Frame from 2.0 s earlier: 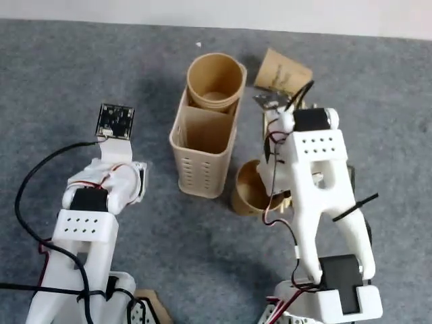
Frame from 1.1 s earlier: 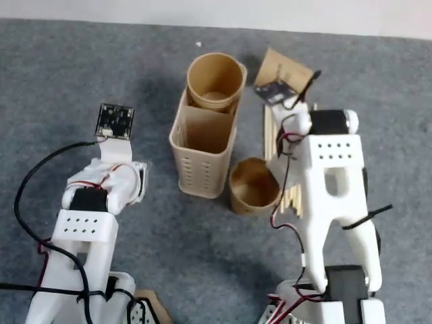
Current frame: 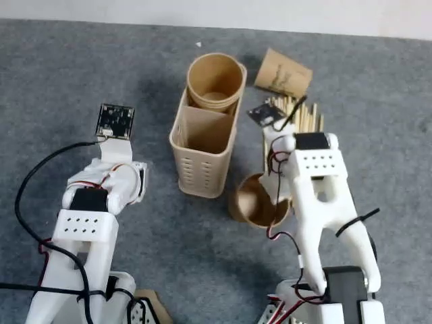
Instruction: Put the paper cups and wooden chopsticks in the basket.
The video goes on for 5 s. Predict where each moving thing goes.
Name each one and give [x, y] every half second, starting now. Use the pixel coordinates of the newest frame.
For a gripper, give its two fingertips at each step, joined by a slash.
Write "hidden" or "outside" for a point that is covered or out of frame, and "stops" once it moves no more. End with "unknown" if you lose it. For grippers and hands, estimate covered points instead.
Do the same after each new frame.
brown paper cup: [259, 200] [283, 124] [243, 101] [219, 90] [221, 92] [228, 89] [219, 78] [216, 76] stops
right gripper: [273, 192]/[278, 189] [302, 126]/[308, 124] [264, 102]/[270, 100] [241, 90]/[247, 88] [243, 94]/[248, 92] [250, 90]/[255, 88] [235, 77]/[255, 72] [302, 62]/[326, 62] [300, 71]/[322, 71] [280, 75]/[303, 75] [293, 79]/[314, 81]

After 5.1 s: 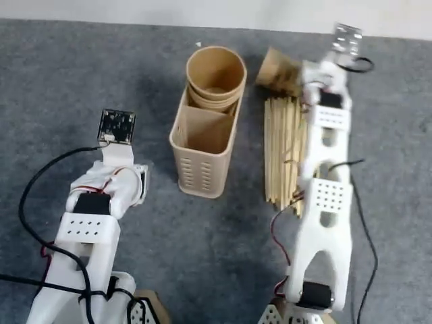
brown paper cup: [283, 73] [283, 73] [276, 74] [272, 74] [281, 71] [296, 70] [307, 73] [306, 74] [305, 74] [282, 71] [245, 66]
right gripper: [301, 80]/[322, 82] [323, 82]/[342, 89] [302, 81]/[321, 88] [295, 79]/[314, 88] [299, 83]/[317, 91] [317, 90]/[334, 98] [331, 92]/[348, 101] [321, 86]/[339, 94] [312, 80]/[329, 88] [291, 76]/[305, 81] [262, 73]/[271, 75]

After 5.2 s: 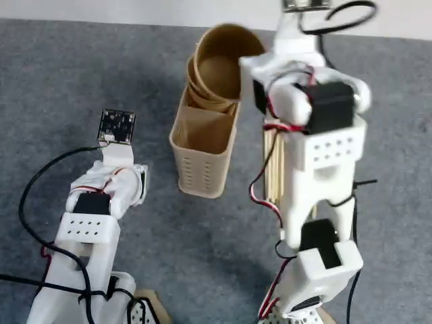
brown paper cup: [229, 64] [226, 62] [220, 59] [223, 65] [221, 40] [230, 48] [221, 64] [218, 72] stops
beige plastic basket: [207, 132] [216, 129] [217, 128] stops
right gripper: [251, 72]/[257, 72] [244, 69]/[250, 69] [237, 67]/[243, 67] [240, 71]/[246, 71] [237, 45]/[244, 43] [237, 49]/[251, 47] [234, 53]/[252, 50] [229, 81]/[244, 79] [245, 74]/[262, 71] [279, 61]/[301, 57] [319, 127]/[337, 129]

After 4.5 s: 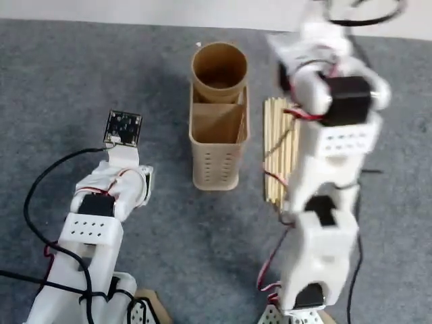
wooden chopstick: hidden [311, 154] [311, 154] [311, 154] [311, 154] [311, 154] [307, 147] [284, 105] [261, 62] [243, 43] [230, 57]
wooden chopstick: hidden [306, 165] [306, 165] [306, 165] [306, 165] [306, 165] [303, 156] [281, 115] [259, 74] [241, 59] [228, 84]
wooden chopstick: hidden [318, 166] [318, 166] [318, 166] [316, 166] hidden hidden hidden hidden hidden [327, 167]
right gripper: [279, 61]/[301, 57] [319, 127]/[337, 129] [313, 160]/[329, 162] [305, 166]/[321, 167] [303, 166]/[318, 167] [304, 166]/[315, 167] [300, 156]/[307, 157] [277, 108]/[285, 109] [254, 61]/[262, 61] [237, 51]/[246, 49] [228, 97]/[240, 92]

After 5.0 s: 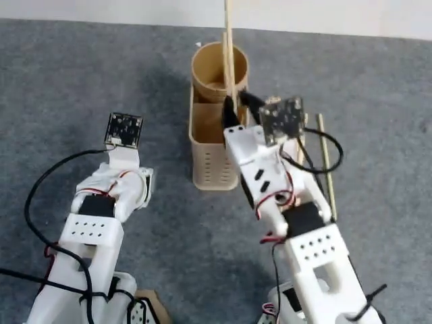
wooden chopstick: [230, 57] [205, 113] stops
wooden chopstick: [228, 84] [242, 111] stops
wooden chopstick: [298, 159] [298, 159] [298, 159] [298, 156] [303, 155] [310, 152] [309, 152] [308, 153] [311, 145] [319, 101] [328, 57]
right gripper: [228, 97]/[240, 92] [286, 80]/[316, 76] [290, 153]/[313, 153] [287, 160]/[307, 159] [292, 159]/[311, 159] [302, 158]/[318, 159] [297, 153]/[316, 153] [300, 152]/[313, 153] [305, 146]/[313, 146] [311, 112]/[319, 113] [317, 78]/[326, 79]

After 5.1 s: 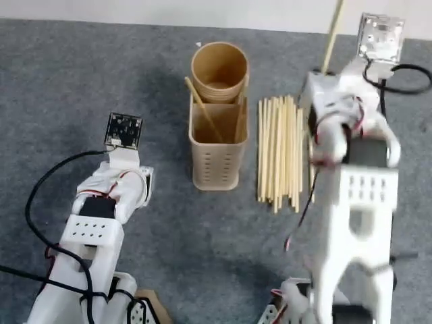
wooden chopstick: [329, 49] [270, 29] [234, 51] [236, 111] stops
right gripper: [318, 71]/[327, 72] [263, 32]/[273, 32] [227, 66]/[238, 66] [234, 86]/[262, 75] [280, 122]/[304, 117] [306, 151]/[327, 148] [306, 158]/[326, 153] [309, 156]/[329, 150] [311, 158]/[329, 153] [308, 160]/[327, 154] [305, 160]/[323, 153]

